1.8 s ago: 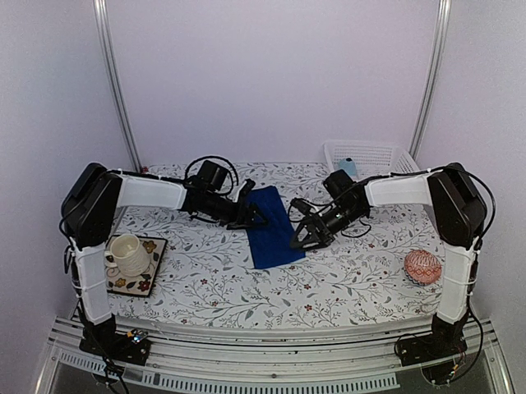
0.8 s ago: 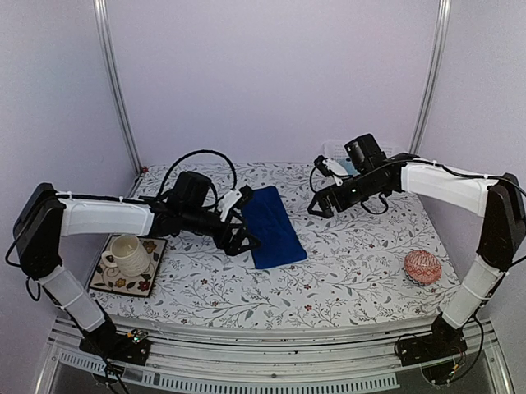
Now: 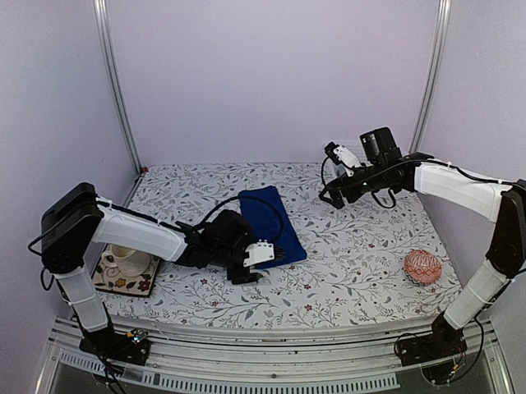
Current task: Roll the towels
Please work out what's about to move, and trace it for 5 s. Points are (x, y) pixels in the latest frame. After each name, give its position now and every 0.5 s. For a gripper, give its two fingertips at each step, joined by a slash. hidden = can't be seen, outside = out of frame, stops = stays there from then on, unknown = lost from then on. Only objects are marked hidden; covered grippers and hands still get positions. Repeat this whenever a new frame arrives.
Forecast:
robot's left gripper: (259, 251)/(261, 277) (259, 257)/(260, 274) (262, 265)/(262, 268) (261, 268)/(261, 268) (253, 267)/(253, 267) (248, 261)/(248, 261) (247, 259)/(247, 259) (246, 259)/(246, 259) (239, 253)/(241, 261) (237, 257)/(240, 272) (240, 263)/(242, 280)
robot's right gripper: (320, 197)/(341, 182) (322, 195)/(343, 179) (321, 196)/(342, 179) (328, 229)/(339, 199) (313, 259)/(312, 225) (298, 277)/(293, 247) (289, 266)/(289, 245) (287, 255)/(287, 254) (287, 260)/(287, 260) (289, 259)/(289, 258) (291, 258)/(291, 258)

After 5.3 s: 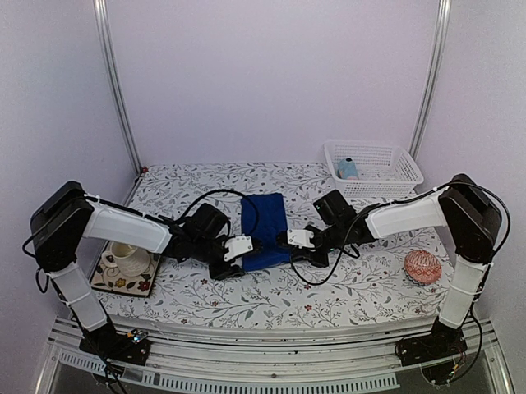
robot's left gripper: (241, 258)/(244, 275) (247, 264)/(248, 275) (246, 271)/(246, 271) (248, 256)/(248, 256) (246, 260)/(246, 260) (247, 261)/(247, 261) (246, 257)/(246, 258) (241, 248)/(246, 260) (229, 240)/(239, 261) (222, 235)/(234, 259) (218, 233)/(230, 260)
robot's right gripper: (291, 259)/(291, 259) (291, 261)/(291, 261) (295, 264)/(295, 263) (293, 261)/(293, 259) (291, 263)/(291, 262) (291, 256)/(291, 256) (292, 256)/(292, 252) (295, 259)/(297, 251) (303, 255)/(307, 240) (306, 245)/(312, 227) (306, 260)/(307, 238)

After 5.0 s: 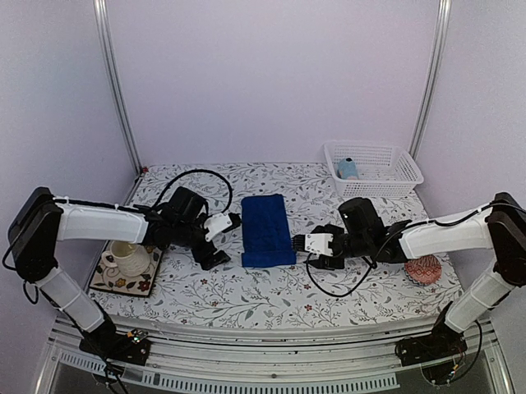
blue towel: (266, 232) (266, 232) (266, 232) (266, 232) (266, 232) (267, 237) (268, 240) (269, 240) (269, 241) (270, 243) (272, 246)
robot's left gripper: (217, 233)/(229, 260) (225, 235)/(235, 264) (227, 234)/(237, 262) (226, 230)/(236, 260) (225, 230)/(234, 260) (226, 243)/(232, 275) (241, 254)/(242, 283) (253, 264)/(253, 285) (253, 276)/(253, 276) (253, 273)/(253, 273) (253, 279)/(253, 279)
robot's right gripper: (305, 262)/(305, 240) (293, 276)/(291, 258) (287, 266)/(286, 251) (286, 261)/(286, 249) (284, 257)/(283, 255) (291, 267)/(290, 266) (291, 270)/(291, 268) (292, 268)/(292, 267) (294, 270)/(294, 268) (299, 272)/(299, 271) (297, 267)/(297, 264)

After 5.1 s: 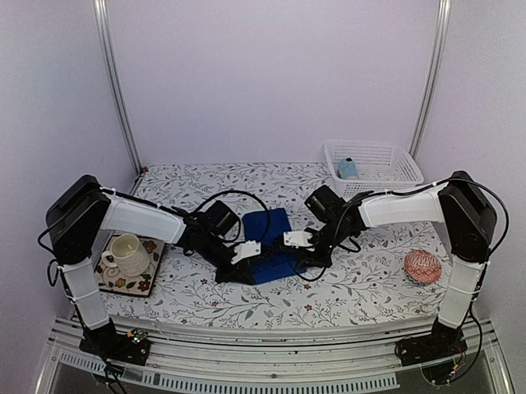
robot's left gripper: (252, 282)/(252, 282) (252, 278)/(252, 278) (254, 277)/(254, 277) (254, 277)/(254, 277) (254, 276)/(254, 276) (254, 276)/(254, 276) (253, 275)/(253, 275) (247, 264)/(250, 271) (226, 262)/(232, 275) (229, 254)/(234, 276) (239, 261)/(240, 286)
robot's right gripper: (297, 268)/(297, 263) (302, 267)/(302, 256) (308, 253)/(308, 235) (299, 279)/(295, 259) (296, 273)/(294, 255) (295, 274)/(293, 257) (291, 266)/(291, 262) (290, 269)/(290, 267) (289, 275)/(289, 272) (289, 276)/(289, 274) (290, 280)/(290, 278)

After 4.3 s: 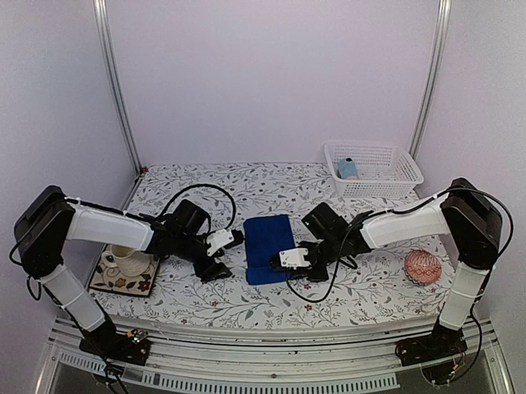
robot's left gripper: (224, 256)/(231, 275) (235, 258)/(238, 282) (244, 270)/(244, 294) (250, 264)/(251, 288) (251, 266)/(252, 288) (253, 273)/(254, 282) (256, 279)/(256, 281) (259, 280)/(259, 282) (258, 278)/(258, 279) stops
robot's right gripper: (291, 277)/(291, 275) (290, 280)/(289, 278) (289, 280)/(289, 278) (290, 280)/(290, 278) (290, 280)/(290, 278) (290, 280)/(290, 278) (295, 281)/(295, 270) (308, 274)/(307, 256) (306, 274)/(303, 253) (295, 279)/(291, 259) (291, 270)/(289, 262)

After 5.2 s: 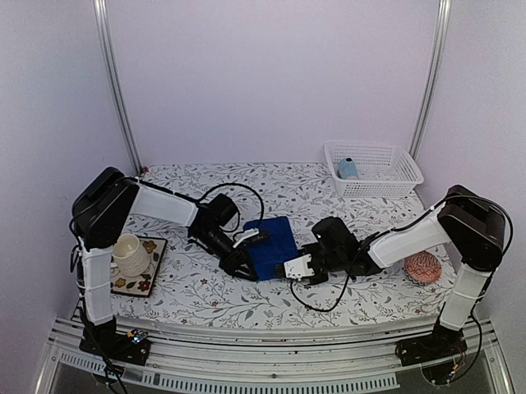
blue towel: (272, 249) (271, 254) (271, 258) (271, 257) (271, 257) (272, 257) (272, 257) (274, 257) (272, 258) stops
robot's left gripper: (254, 273)/(255, 279) (232, 261)/(237, 279) (234, 265)/(237, 291) (240, 264)/(241, 291) (250, 268)/(251, 288) (254, 282)/(253, 283) (259, 276)/(258, 277) (261, 277)/(261, 277) (255, 280)/(256, 281) (257, 285)/(258, 286) (259, 287)/(259, 287)
robot's right gripper: (290, 270)/(289, 267) (289, 278)/(288, 274) (285, 283)/(284, 280) (283, 282)/(283, 279) (284, 281)/(283, 279) (286, 283)/(285, 275) (302, 279)/(300, 263) (302, 273)/(299, 253) (299, 277)/(294, 255) (289, 289)/(283, 268) (286, 284)/(283, 272)

